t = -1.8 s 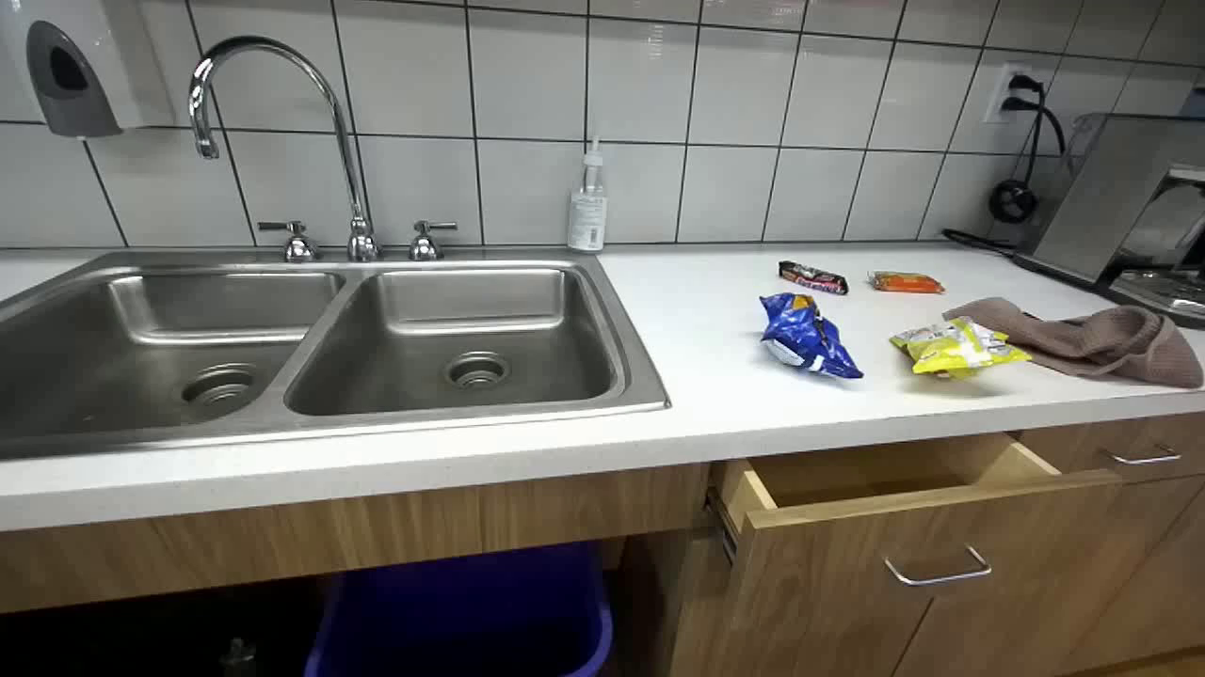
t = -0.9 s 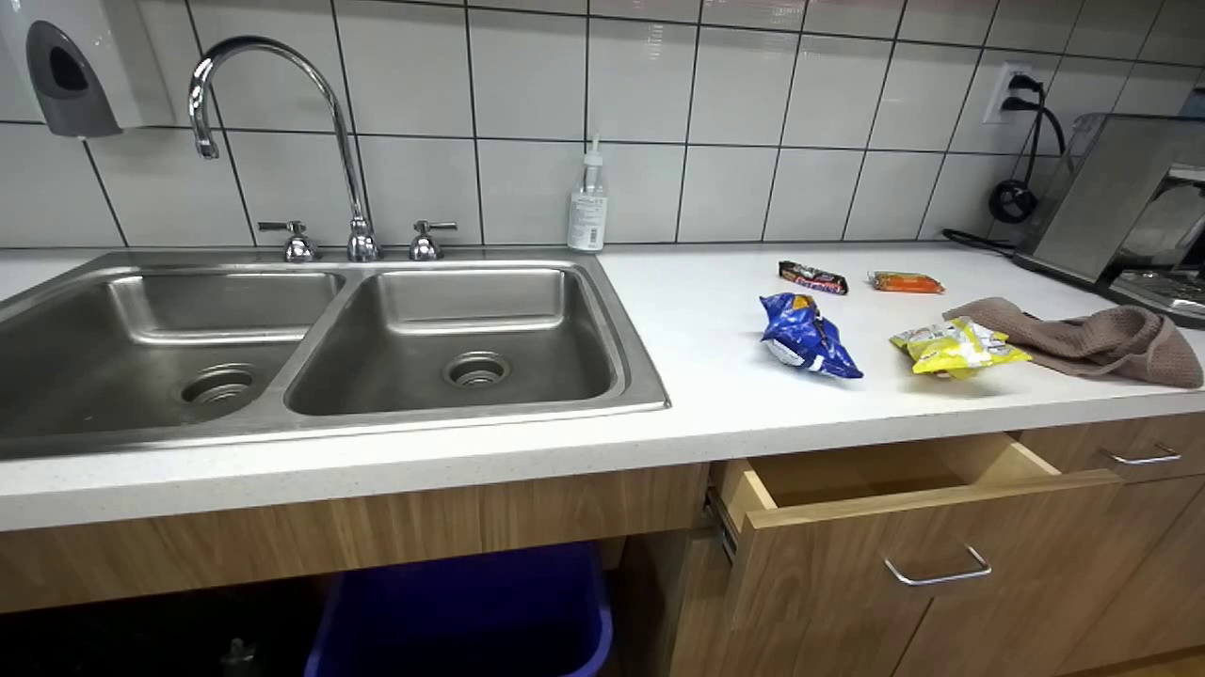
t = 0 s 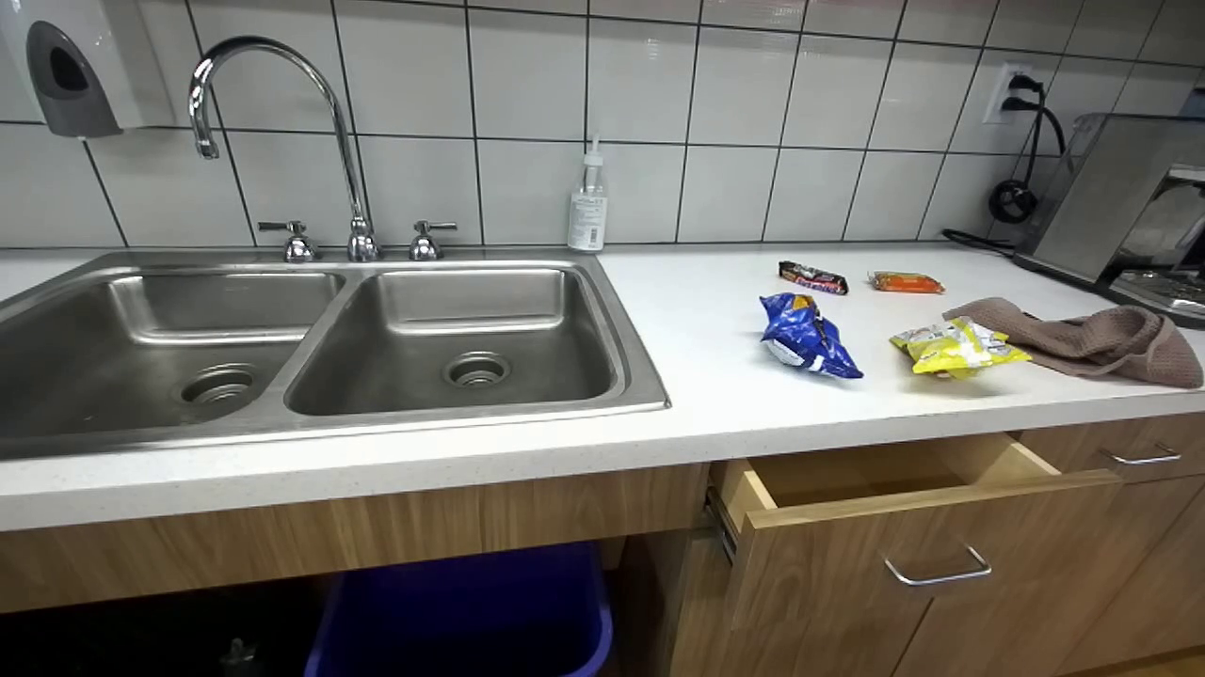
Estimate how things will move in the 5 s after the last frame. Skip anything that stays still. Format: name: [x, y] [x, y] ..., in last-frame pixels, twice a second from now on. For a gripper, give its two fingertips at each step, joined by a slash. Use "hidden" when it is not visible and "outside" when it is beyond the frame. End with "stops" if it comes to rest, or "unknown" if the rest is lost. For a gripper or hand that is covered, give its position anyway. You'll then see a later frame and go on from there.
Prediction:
gripper: outside outside outside outside/[1158, 324] [1158, 340]/[1081, 353] [1089, 377]/[1019, 393] [1038, 415]/[972, 433] [997, 433]/[934, 451] [967, 448]/[907, 467] [948, 459]/[890, 478] [941, 470]/[884, 490]

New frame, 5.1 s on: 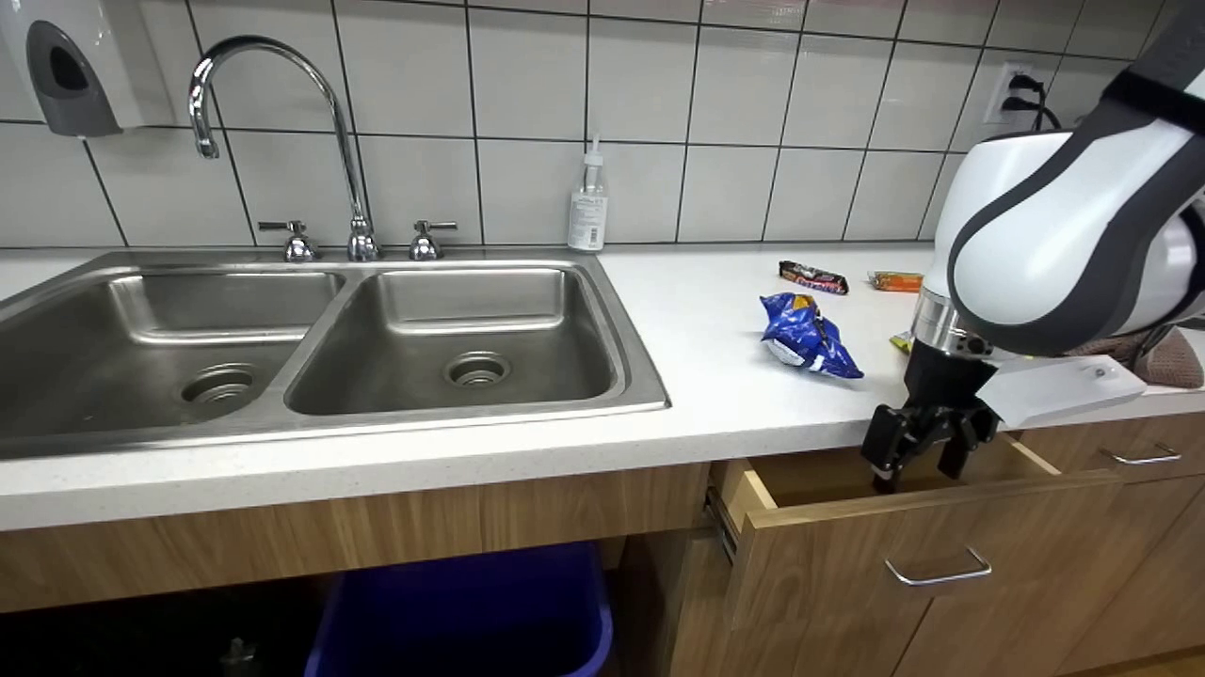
wooden drawer: [904, 517] [904, 517] [909, 523] [924, 537] [941, 553] [954, 563] stops
gripper: [942, 474]/[885, 494] [947, 479]/[889, 500] [960, 487]/[899, 508] [1002, 511]/[934, 534] [1062, 546]/[990, 575] [1090, 564]/[1017, 596] [1101, 570]/[1028, 603] [1128, 565]/[1053, 599] [1177, 505]/[1101, 536] [1184, 415]/[1112, 439] [1135, 351]/[1066, 368]

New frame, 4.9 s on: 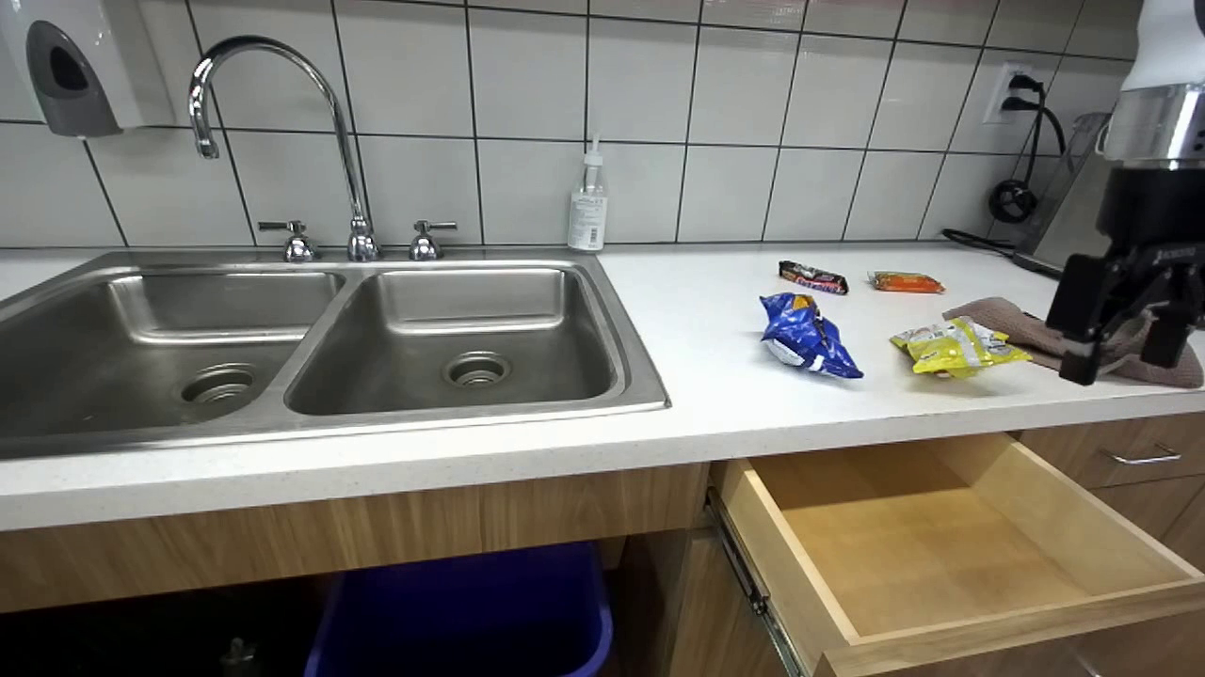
yellow chip bag: [958, 348] [958, 348] [958, 348] [958, 348] [958, 348] [958, 348] [948, 349] [938, 351] [929, 351] [929, 347] [943, 344]
gripper: [1151, 363]/[1081, 382] [1092, 335]/[1024, 348] [1036, 319]/[972, 331] [992, 316]/[927, 321] [977, 317]/[911, 317] [969, 323]/[902, 321] [962, 325]/[895, 320] [952, 331]/[902, 328] [931, 334]/[921, 334] [927, 332]/[926, 332] [941, 324]/[941, 324]

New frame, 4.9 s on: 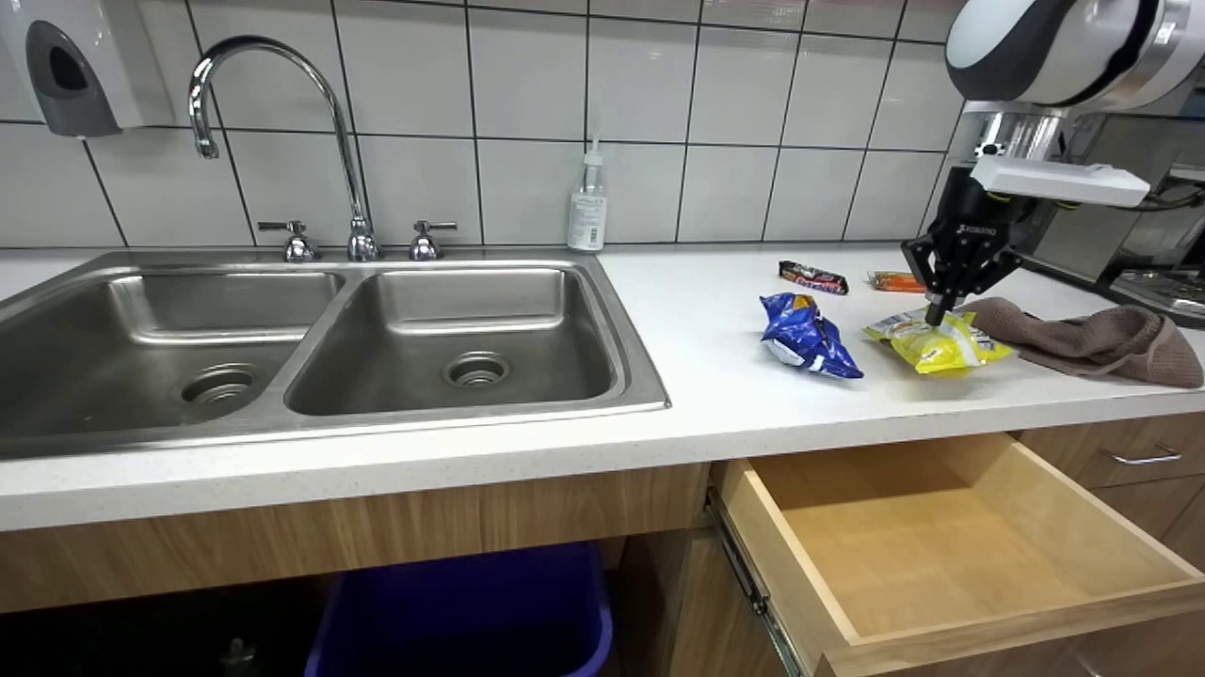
yellow chip bag: [938, 342] [978, 356] [1030, 395] [1063, 431] [1082, 467] [1082, 504] [1064, 533] [1036, 556] [1017, 560] stops
gripper: [938, 325]/[937, 325] [975, 335]/[975, 335] [1029, 369]/[1028, 368] [1067, 408]/[1066, 408] [1077, 440]/[1076, 440] [1074, 478]/[1073, 478] [1070, 498]/[1070, 498] [1092, 488]/[1047, 488] [1133, 451]/[1042, 451] [1142, 413]/[1055, 415] [1091, 371]/[1014, 377]

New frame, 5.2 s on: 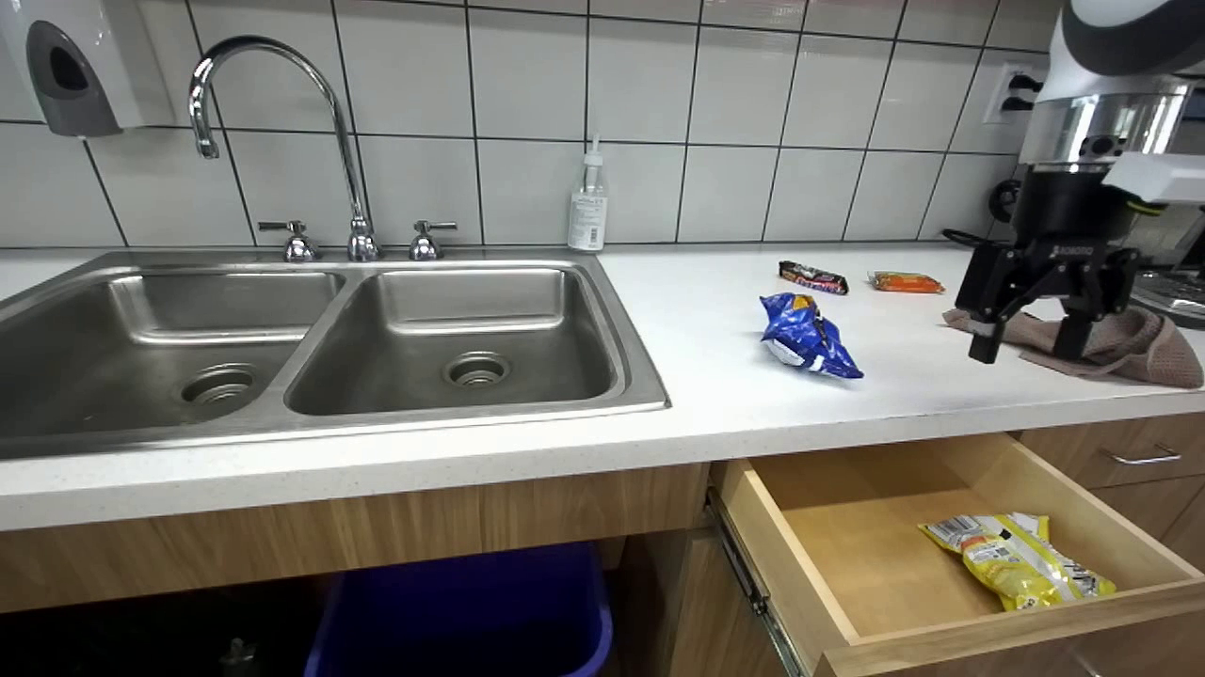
blue chip bag: [808, 337] [808, 337] [808, 337] [808, 337] [805, 337] [794, 337] [784, 337] [777, 335] [785, 328] [816, 330] [860, 350]
gripper: [1060, 357]/[986, 362] [978, 335]/[909, 335] [912, 324]/[845, 317] [861, 317]/[798, 307] [832, 320]/[772, 309] [815, 321]/[759, 311] [791, 322]/[769, 318] [781, 321]/[780, 321] [788, 309]/[788, 309] [816, 304]/[815, 304] [864, 330]/[864, 329]

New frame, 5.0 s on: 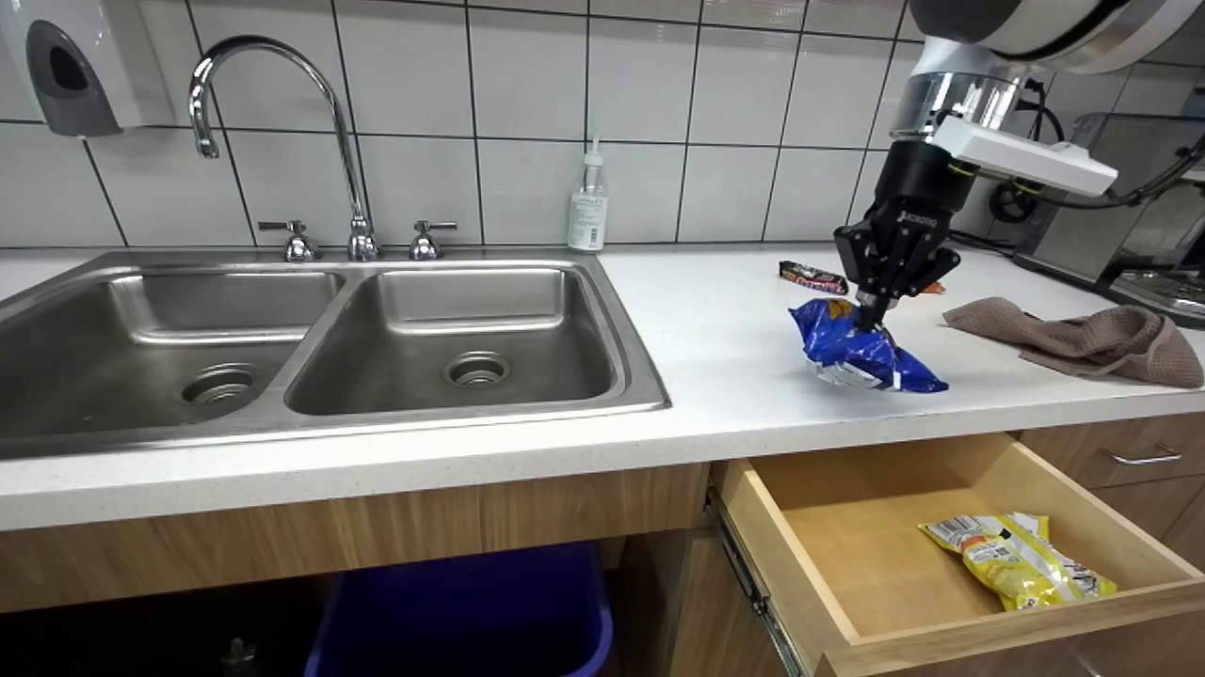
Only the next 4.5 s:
blue chip bag: [860, 350] [920, 404] [958, 453] [965, 488] [946, 515] [925, 542] [904, 568] stops
gripper: [864, 330]/[864, 329] [923, 383]/[922, 383] [957, 430]/[956, 430] [962, 464]/[961, 464] [956, 489]/[955, 489] [974, 481]/[934, 491] [1018, 481]/[951, 500] [1112, 511]/[1042, 537] outside/[1149, 597] outside

